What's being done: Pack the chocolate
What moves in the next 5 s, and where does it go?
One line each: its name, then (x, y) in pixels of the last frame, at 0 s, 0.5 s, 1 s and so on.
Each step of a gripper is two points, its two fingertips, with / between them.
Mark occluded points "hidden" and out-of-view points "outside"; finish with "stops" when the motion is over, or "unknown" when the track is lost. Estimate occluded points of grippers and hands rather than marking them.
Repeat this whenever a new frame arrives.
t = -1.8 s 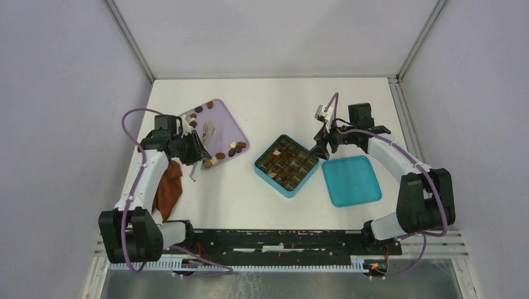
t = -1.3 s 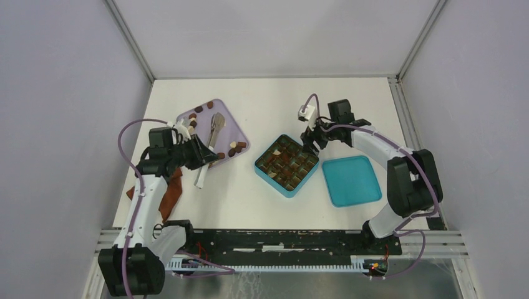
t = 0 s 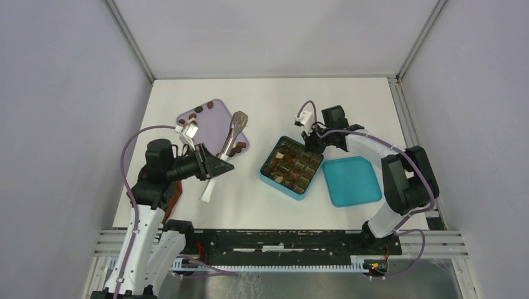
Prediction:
metal tongs with white handle: (224, 156) (233, 157) (244, 160) (255, 166) (259, 178) (264, 180) (266, 183) (268, 185) (268, 187) (265, 176) (223, 164)
teal chocolate box: (292, 167) (290, 150) (290, 139) (287, 158) (286, 165) (285, 171) stops
cream square chocolate: (240, 118) (252, 119) (267, 122) (278, 132) (280, 150) (285, 154) (287, 159) (288, 161) (290, 170) stops
robot's left gripper: (230, 166)/(233, 165) (236, 168)/(239, 168) (249, 171)/(252, 172) (258, 177)/(261, 178) (259, 187)/(264, 188) (265, 188)/(270, 189) (266, 191)/(271, 193) (268, 193)/(272, 194) (266, 192)/(273, 195) (264, 184)/(271, 186) (205, 154)/(212, 152)
robot's right gripper: (305, 149)/(305, 149) (301, 126)/(301, 126) (304, 113)/(304, 113) (297, 137)/(297, 137) (297, 147)/(297, 147) (295, 153)/(296, 151) (296, 152)/(301, 145) (302, 146)/(307, 139) (302, 146)/(307, 139) (302, 146)/(307, 138) (302, 138)/(306, 129)

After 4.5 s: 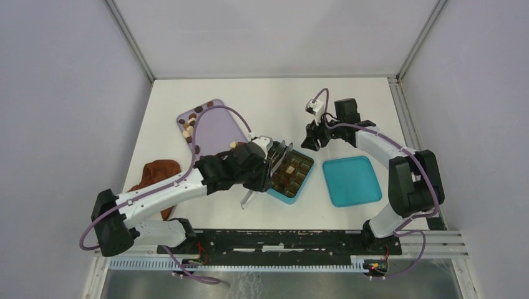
metal tongs with white handle: (265, 175) (220, 163) (193, 157) (193, 159) (193, 159) (193, 159) (193, 158) (196, 157) (203, 157) stops
brown chocolate: (196, 149) hidden hidden hidden hidden hidden hidden (200, 138) (209, 131) (211, 129) (214, 127)
robot's left gripper: (263, 182)/(270, 184) (203, 155)/(211, 152) (194, 168)/(202, 166) (194, 173)/(202, 170) (193, 172)/(201, 169) (193, 172)/(200, 170) (193, 170)/(199, 168) (199, 166)/(204, 164) (209, 165)/(214, 163) stops
robot's right gripper: (302, 145)/(307, 138) (301, 138)/(306, 129) (301, 148)/(304, 137) (301, 149)/(304, 138) (301, 149)/(304, 139) (301, 150)/(304, 140) (301, 150)/(304, 140) (301, 152)/(305, 140) (292, 159)/(292, 142) (286, 149)/(288, 135) (285, 150)/(286, 145)

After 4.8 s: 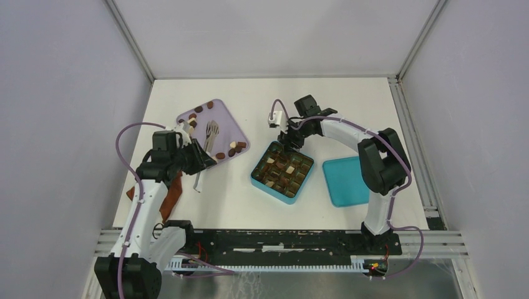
metal tongs with white handle: (205, 157) (208, 158) (212, 159) (217, 161) (226, 163) (246, 172) (266, 180) (274, 183) (275, 183) (274, 180) (231, 156)
teal chocolate box: (283, 172) (288, 159) (291, 152) (285, 166) (280, 177) stops
cream square chocolate: (290, 170) (296, 157) (300, 149) (295, 163) (290, 175) stops
brown chocolate: (212, 127) (217, 126) (223, 125) (230, 125) (242, 127) (266, 140) (286, 152) hidden hidden (290, 163) (290, 163)
robot's left gripper: (211, 164)/(215, 162) (214, 166)/(218, 164) (218, 167)/(222, 165) (223, 164)/(226, 163) (230, 171)/(232, 170) (246, 176)/(248, 176) (265, 190)/(269, 190) (276, 192)/(281, 192) (275, 192)/(281, 193) (274, 190)/(282, 191) (245, 167)/(253, 167)
robot's right gripper: (284, 151)/(286, 142) (287, 145)/(287, 145) (293, 120)/(293, 120) (287, 141)/(287, 141) (283, 151)/(283, 151) (290, 143)/(298, 132) (310, 132)/(318, 122) stops

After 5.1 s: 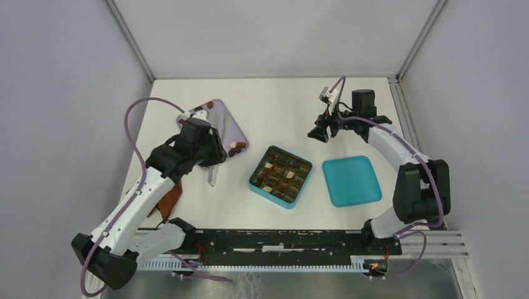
metal tongs with white handle: (216, 149) (212, 159) (216, 161) (220, 160) (221, 159) (221, 158) (221, 158) (218, 156) (214, 153) (212, 150) (226, 157)
cream square chocolate: (233, 145) (233, 145) (233, 145) (233, 144) (232, 144) (231, 143) (230, 143) (228, 141) (223, 136) (222, 131) (242, 132)
robot's left gripper: (219, 157)/(227, 155) (212, 167)/(220, 165) (215, 173)/(222, 172) (219, 169)/(226, 168) (220, 168)/(228, 166) (220, 168)/(227, 167) (219, 167)/(227, 166) (219, 167)/(226, 166) (214, 162)/(220, 160) (214, 159)/(220, 157) (226, 167)/(231, 165)

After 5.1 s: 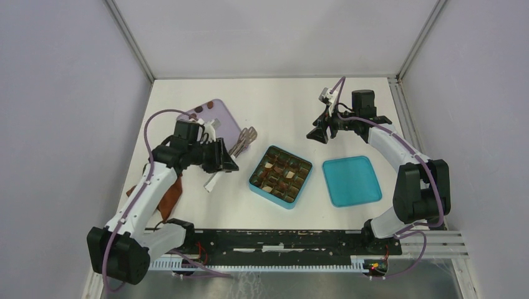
metal tongs with white handle: (231, 159) (258, 173) (276, 182) (278, 182) (280, 183) (279, 179) (248, 157) (235, 155) (232, 154) stops
teal chocolate box: (280, 177) (280, 177) (280, 177) (280, 177) (280, 177) (280, 177) (280, 177) (280, 177) (280, 177) (282, 174) (285, 152)
cream square chocolate: (290, 175) (290, 175) (290, 175) (290, 175) (290, 175) (290, 175) (290, 175) (290, 175) (290, 175) (291, 171) (294, 148)
brown chocolate: (290, 163) (290, 163) (290, 163) (290, 163) (290, 163) hidden (290, 163) (290, 163) (290, 163) (291, 159) (292, 135)
cream square chocolate: (250, 133) (280, 151) (300, 163) (301, 166) (302, 169) (303, 171) (303, 171) (303, 171) (303, 171) (303, 170) hidden
robot's left gripper: (233, 169)/(238, 168) (267, 188)/(272, 188) (277, 191)/(283, 192) (279, 192)/(285, 193) (278, 193)/(285, 194) (277, 188)/(284, 190) (249, 164)/(256, 165) (236, 161)/(243, 161) (234, 160)/(241, 160) stops
robot's right gripper: (307, 136)/(313, 124) (307, 136)/(313, 124) (307, 136)/(313, 124) (307, 136)/(313, 124) (307, 136)/(313, 124) (307, 136)/(313, 124) (306, 155)/(307, 132) (294, 159)/(296, 142) (293, 161)/(294, 151) (293, 156)/(293, 155) (295, 135)/(295, 135)

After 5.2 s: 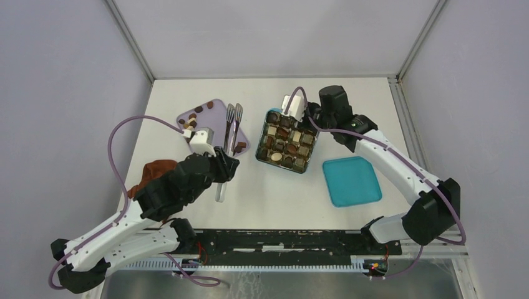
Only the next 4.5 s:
metal tongs with white handle: (227, 153) (230, 153) (227, 154) (222, 155) (211, 151) (192, 136) (184, 135) stops
teal chocolate box: (287, 141) (287, 148) (287, 156) (287, 167) (287, 173) stops
cream square chocolate: (296, 137) (295, 144) (295, 153) (296, 164) (296, 171) stops
brown chocolate: (293, 124) (293, 130) (293, 140) (293, 151) (293, 159) stops
cream square chocolate: hidden (309, 140) (309, 146) (309, 158) (309, 165) stops
robot's left gripper: (231, 160)/(238, 160) (231, 160)/(238, 160) (237, 161)/(244, 161) (229, 159)/(236, 158) (213, 165)/(220, 163) (194, 149)/(201, 145) (184, 147)/(192, 143) stops
robot's right gripper: (297, 117)/(297, 117) (298, 117)/(298, 117) (298, 141)/(298, 141) (297, 150)/(297, 150) (296, 154)/(298, 150) (298, 145)/(302, 134) (296, 149)/(299, 136) stops

